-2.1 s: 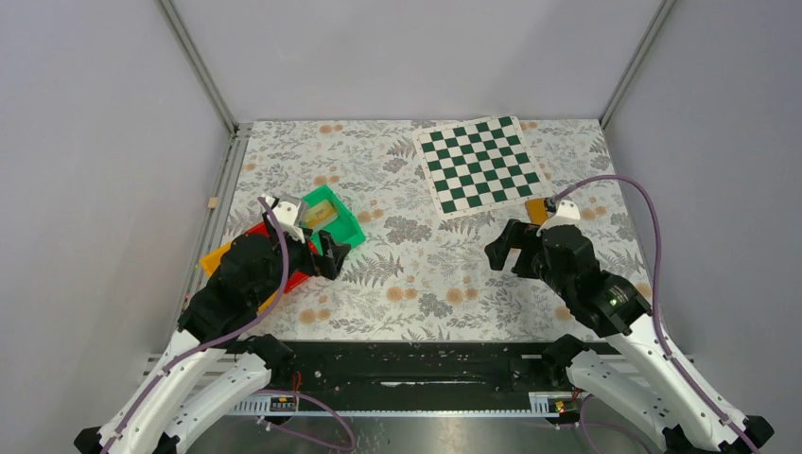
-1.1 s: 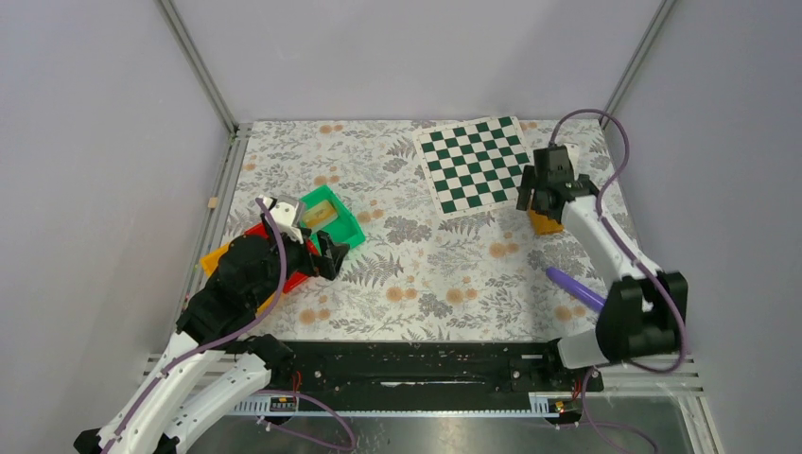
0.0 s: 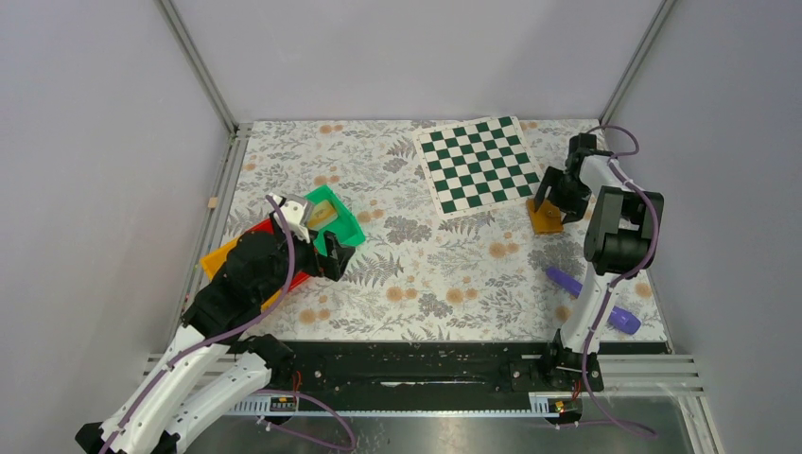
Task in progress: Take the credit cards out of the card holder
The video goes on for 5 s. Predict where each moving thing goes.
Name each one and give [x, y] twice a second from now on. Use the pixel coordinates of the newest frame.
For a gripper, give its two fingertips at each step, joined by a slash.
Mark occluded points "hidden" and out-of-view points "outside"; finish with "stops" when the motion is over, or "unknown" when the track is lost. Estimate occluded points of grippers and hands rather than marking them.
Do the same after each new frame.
robot's right gripper: [537, 211]/[562, 222] [542, 220]/[557, 226] [543, 244]/[554, 249] [543, 213]/[553, 223] [550, 179]/[563, 192] [550, 188]/[568, 194] [546, 202]/[568, 206] [549, 216]/[568, 218] [546, 199]/[562, 203] [550, 166]/[563, 180] [547, 176]/[551, 194]

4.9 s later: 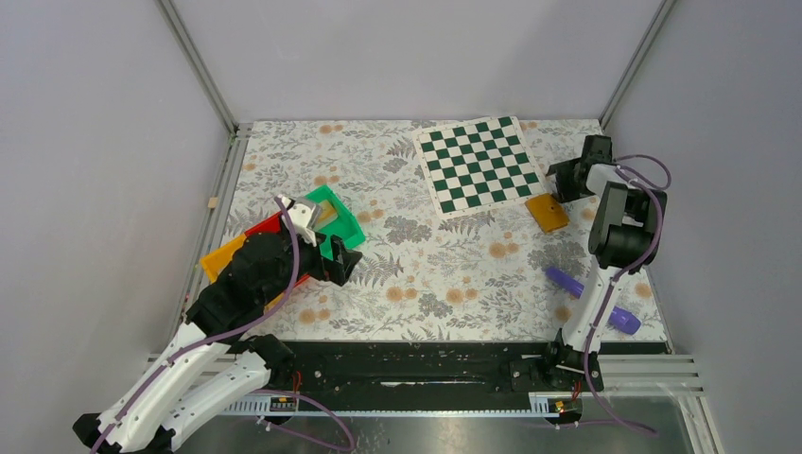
orange card holder: [548, 212] [547, 221] [546, 229] [541, 234] [531, 233] [520, 231] [498, 242] [479, 257] [479, 257] [474, 266] [463, 285]
robot's left gripper: [328, 236]/[361, 252] [328, 236]/[361, 252] [326, 236]/[360, 252] [327, 237]/[360, 253] [327, 236]/[360, 253] [328, 237]/[361, 253] [327, 237]/[361, 253] [324, 235]/[358, 250] [323, 242]/[358, 255] [344, 265]/[371, 273] [369, 281]/[392, 284]
robot's right gripper: [547, 177]/[552, 195] [543, 187]/[547, 206] [531, 199]/[544, 217] [541, 219]/[565, 230] [539, 226]/[563, 235] [523, 230]/[544, 235] [492, 245]/[511, 245] [477, 264]/[503, 259] [467, 237]/[492, 234] [464, 252]/[485, 251] [451, 282]/[466, 282]

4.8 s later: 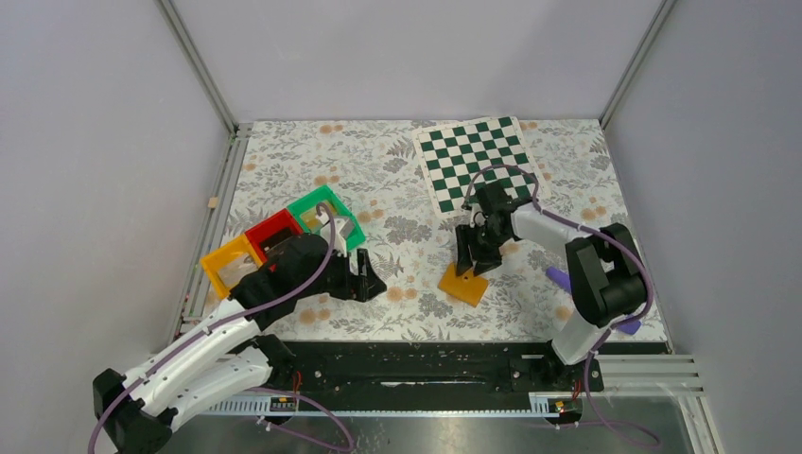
orange card holder: [464, 285] [461, 286] [461, 286] [446, 301] [437, 310] [437, 311] [437, 311] [436, 311] [426, 316] [428, 310] [433, 302]
robot's left gripper: [361, 281]/[385, 285] [387, 294]/[409, 298] [400, 289]/[421, 290] [395, 297]/[413, 296] [399, 297]/[414, 295] [386, 297]/[399, 294] [376, 298]/[390, 295] [376, 302]/[392, 298] [384, 304]/[399, 301] [393, 291]/[411, 289] [391, 297]/[408, 294]
robot's right gripper: [457, 274]/[473, 274] [447, 295]/[464, 293] [455, 277]/[476, 276] [445, 294]/[458, 294] [450, 292]/[464, 290] [436, 302]/[449, 296] [434, 306]/[446, 300] [439, 301]/[439, 301] [434, 300]/[434, 300] [434, 285]/[434, 285] [440, 284]/[440, 284]

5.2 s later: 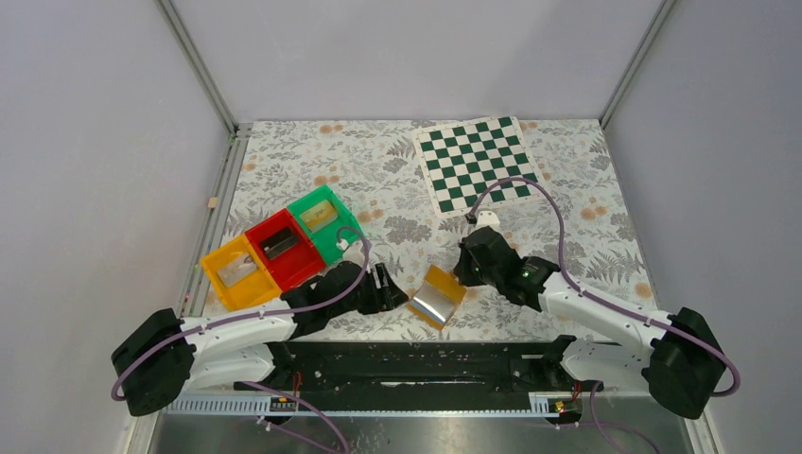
robot's left gripper: [390, 299]/[407, 296] [400, 300]/[417, 298] [410, 299]/[421, 298] [425, 296]/[425, 296] [418, 299]/[418, 299] stops
robot's right gripper: [456, 270]/[456, 270] [474, 275]/[474, 275] [473, 280]/[473, 280] [468, 283]/[472, 283] [454, 283]/[466, 283] [439, 291]/[455, 291] [447, 294]/[465, 296] [436, 299]/[452, 301] [433, 299]/[445, 300] [437, 291]/[451, 291] [422, 304]/[437, 303]

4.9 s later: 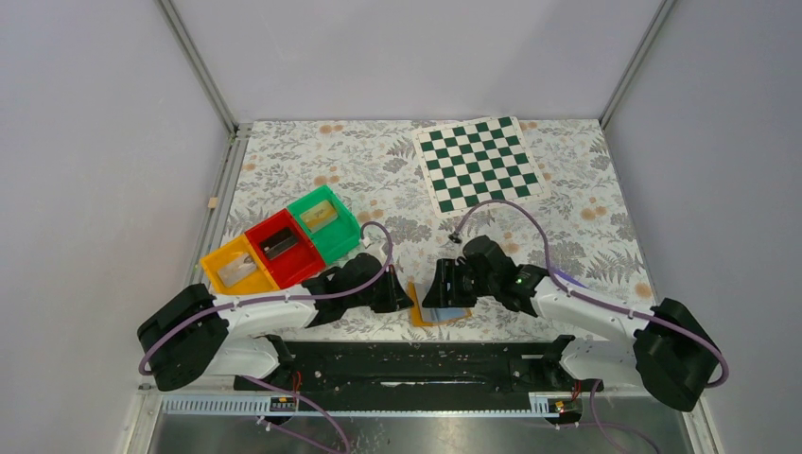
robot's right gripper: [423, 304]/[438, 304] [421, 307]/[427, 307] [425, 305]/[429, 305] [431, 302]/[437, 302] [438, 301]/[445, 300] [437, 302]/[448, 300] [445, 306]/[455, 304] [442, 305]/[452, 304] [444, 300]/[449, 299] stops

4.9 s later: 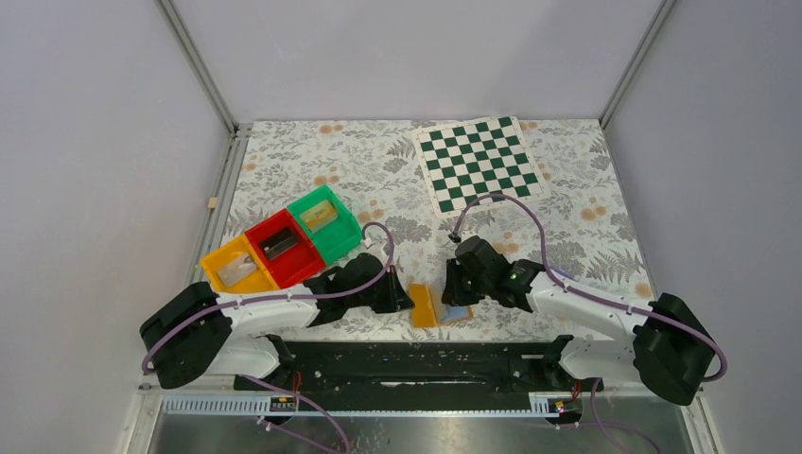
robot's left gripper: [413, 303]/[413, 303] [413, 304]/[413, 304] [411, 304]/[415, 303] [404, 303]/[421, 301] [407, 297]/[428, 295] [418, 290]/[434, 289] stops

